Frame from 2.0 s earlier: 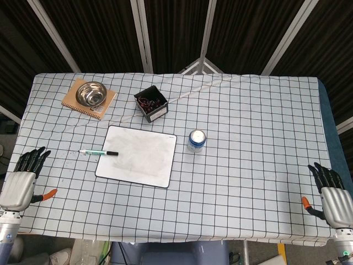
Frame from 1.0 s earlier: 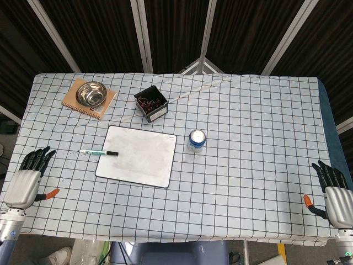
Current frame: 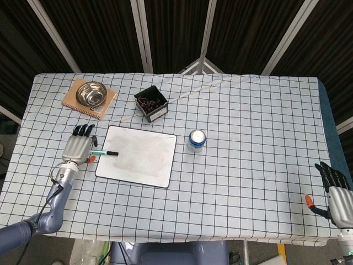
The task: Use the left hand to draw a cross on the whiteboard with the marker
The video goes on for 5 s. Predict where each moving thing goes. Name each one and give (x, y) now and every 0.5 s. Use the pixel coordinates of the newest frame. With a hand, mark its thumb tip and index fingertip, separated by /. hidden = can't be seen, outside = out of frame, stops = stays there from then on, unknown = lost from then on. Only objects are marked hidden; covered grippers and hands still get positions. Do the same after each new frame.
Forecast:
green and white marker with black cap: (99, 152) (99, 151) (103, 149) (120, 145) (145, 146) (157, 150) (155, 149) (144, 141) (138, 131) (144, 133) (151, 137)
left hand: (94, 157)/(96, 146) (99, 154)/(101, 147) (104, 151)/(106, 146) (121, 148)/(121, 142) (145, 150)/(145, 143) (157, 154)/(157, 148) (154, 153)/(155, 147) (144, 144)/(145, 138) (137, 134)/(137, 129) (144, 137)/(144, 131) (151, 140)/(151, 134)
right hand: (307, 196)/(316, 164) (310, 197)/(318, 165) (310, 197)/(320, 165) (310, 197)/(320, 165) (312, 198)/(322, 166) (313, 198)/(323, 166) (312, 198)/(322, 167) (311, 198)/(321, 167) stops

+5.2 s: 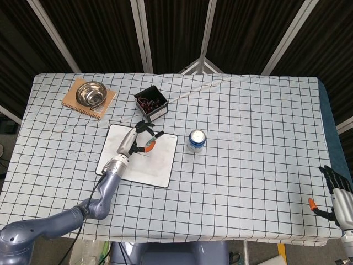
green and white marker with black cap: (154, 139) (156, 141) (152, 147) (140, 149) (130, 131) (149, 137) (156, 141) (159, 143) (160, 142) (156, 139) (132, 145)
left hand: (154, 142)/(154, 136) (155, 145)/(155, 139) (151, 150)/(151, 144) (139, 152)/(139, 146) (131, 135)/(130, 129) (148, 141)/(148, 135) (156, 144)/(155, 139) (159, 146)/(158, 140) (160, 145)/(159, 139) (156, 142)/(156, 136) (132, 148)/(133, 142)

